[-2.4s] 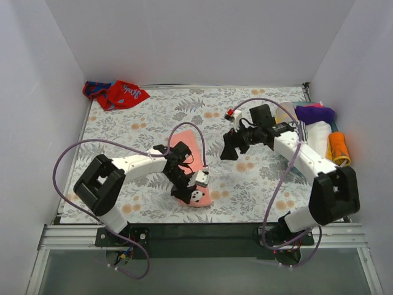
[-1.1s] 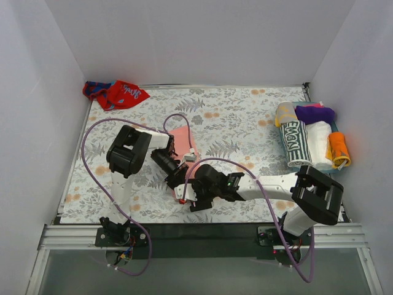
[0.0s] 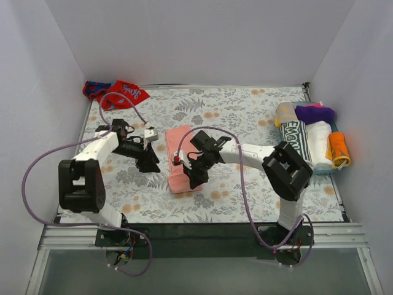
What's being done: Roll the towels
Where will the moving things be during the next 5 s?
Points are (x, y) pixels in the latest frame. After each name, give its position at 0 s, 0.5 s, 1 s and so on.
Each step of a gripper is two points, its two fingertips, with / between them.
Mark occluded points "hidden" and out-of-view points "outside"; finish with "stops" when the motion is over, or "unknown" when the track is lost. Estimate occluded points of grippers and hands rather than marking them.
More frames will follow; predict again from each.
robot's left gripper: (160, 162)/(161, 170) (174, 176)/(172, 192) (186, 184)/(182, 195) (185, 187)/(184, 189) (184, 189)/(184, 191) (183, 183)/(182, 184) (182, 183)/(182, 183) (165, 161)/(165, 170) (166, 173)/(164, 194) (183, 180)/(178, 193) (186, 183)/(184, 187)
robot's right gripper: (191, 187)/(191, 186) (191, 188)/(191, 187) (192, 187)/(192, 187) (194, 181)/(196, 181) (217, 141)/(223, 132) (201, 186)/(201, 168) (191, 184)/(191, 181) (191, 182)/(191, 180) (189, 182)/(189, 181) (188, 183)/(189, 183) (194, 171)/(197, 170)

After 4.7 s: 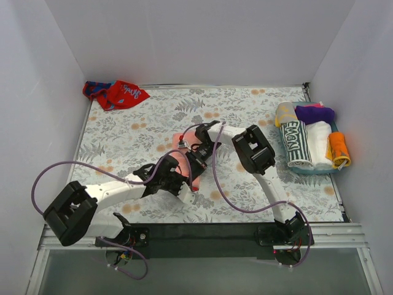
pink towel: (186, 161) (184, 162) (184, 160) (183, 163) (183, 166) stops
robot's left gripper: (185, 180)/(183, 185) (185, 183)/(184, 186) (186, 178)/(185, 179) (186, 178)/(185, 180) (169, 159)/(169, 167) (161, 163)/(162, 187) (182, 181)/(177, 197) (182, 184)/(181, 187) (183, 180)/(182, 182) stops
robot's right gripper: (189, 182)/(190, 182) (206, 153)/(211, 148) (201, 179)/(204, 160) (191, 184)/(190, 177) (192, 186)/(192, 184) (187, 186)/(187, 186) (189, 188)/(189, 188) (193, 170)/(198, 170) (210, 155)/(215, 143) (194, 186)/(194, 165) (188, 179)/(188, 177)

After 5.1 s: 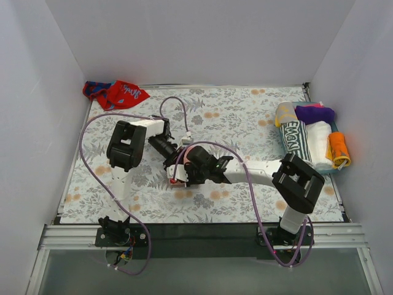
pink towel: (185, 167) (187, 173) (187, 176) (189, 176) (189, 175) (188, 173) stops
robot's left gripper: (183, 176)/(181, 180) (156, 149)/(157, 159) (170, 166)/(168, 187) (183, 181)/(181, 187) (184, 184)/(183, 187) (186, 173)/(186, 175) (185, 171)/(185, 172) (185, 171)/(184, 172) (180, 168)/(178, 172) (153, 154)/(155, 170) (176, 161)/(174, 179)
robot's right gripper: (189, 179)/(188, 177) (191, 182)/(191, 180) (188, 182)/(188, 182) (189, 182)/(190, 182) (198, 156)/(202, 152) (215, 152)/(220, 142) (197, 174)/(199, 158) (190, 181)/(188, 169) (187, 172)/(186, 171) stops

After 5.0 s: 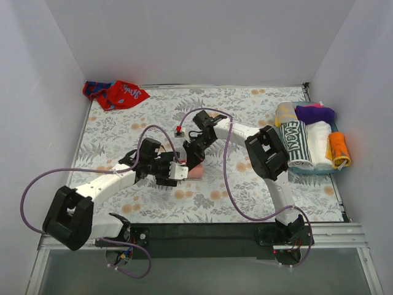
pink towel: (188, 171) (190, 173) (192, 175) (195, 177) (194, 178) (193, 179) (193, 179) (193, 180) (216, 159) (282, 130) (328, 130)
robot's left gripper: (177, 162)/(175, 179) (181, 170)/(180, 175) (184, 175)/(183, 180) (187, 177)/(186, 181) (188, 179)/(186, 183) (187, 180)/(186, 183) (185, 180)/(184, 182) (180, 171)/(178, 177) (162, 138)/(164, 155) (153, 130)/(163, 149) (153, 133)/(164, 150)
robot's right gripper: (187, 170)/(187, 170) (189, 172)/(190, 169) (215, 154)/(221, 143) (203, 179)/(205, 166) (199, 185)/(200, 167) (198, 187)/(198, 171) (197, 185)/(196, 172) (195, 182)/(195, 177) (209, 175)/(211, 171) (284, 132)/(289, 130) (336, 139)/(342, 139)

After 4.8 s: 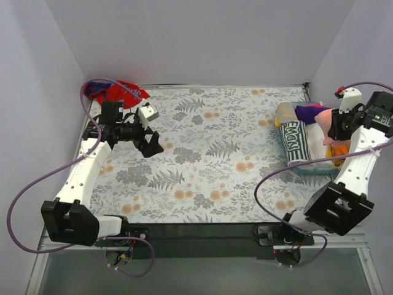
pink towel: (330, 127) (325, 134) (321, 142) (318, 143) (317, 141) (317, 141) (317, 141) (317, 141) hidden (317, 141) (317, 141)
red and blue patterned towel: (115, 95) (115, 95) (115, 95) (115, 95) (115, 95) (116, 95) (116, 95) (139, 116) (168, 145) (177, 154) (178, 154)
robot's left gripper: (153, 132)/(164, 150) (151, 135)/(163, 151) (151, 137)/(162, 153) (150, 137)/(162, 153) (140, 114)/(157, 127) (125, 98)/(139, 104) (126, 103)/(135, 106) (145, 130)/(147, 130) (194, 160)/(196, 167) (152, 124)/(157, 129) (133, 131)/(138, 136)
robot's right gripper: (329, 134)/(335, 133) (331, 144)/(337, 143) (311, 147)/(320, 146) (311, 145)/(327, 143) (311, 128)/(336, 121) (273, 119)/(293, 107) (266, 126)/(284, 116) (263, 130)/(281, 120) (258, 134)/(273, 125) (234, 161)/(242, 154) (222, 172)/(229, 165)

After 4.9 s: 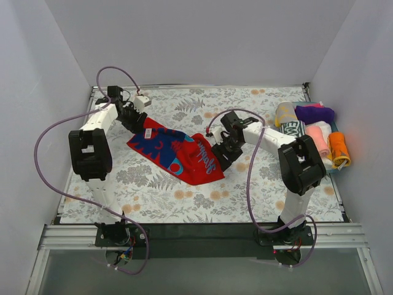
red and blue patterned towel: (177, 154) (178, 153) (179, 153) (179, 153) (180, 153) (186, 131) (191, 142) (191, 148) (190, 150) stops
robot's left gripper: (137, 127)/(143, 132) (127, 142)/(133, 146) (126, 146)/(133, 151) (126, 140)/(134, 145) (130, 145)/(132, 146) (128, 120)/(130, 121) (119, 122)/(121, 123) (121, 133)/(123, 134) (128, 125)/(138, 126) (133, 133)/(138, 136) (137, 169)/(140, 171)
robot's right gripper: (223, 169)/(230, 163) (219, 176)/(225, 168) (221, 174)/(223, 172) (221, 173)/(222, 172) (224, 174)/(225, 174) (241, 134)/(241, 134) (259, 126)/(260, 125) (256, 138)/(257, 137) (240, 122)/(254, 118) (244, 138)/(248, 136) (247, 173)/(250, 172)

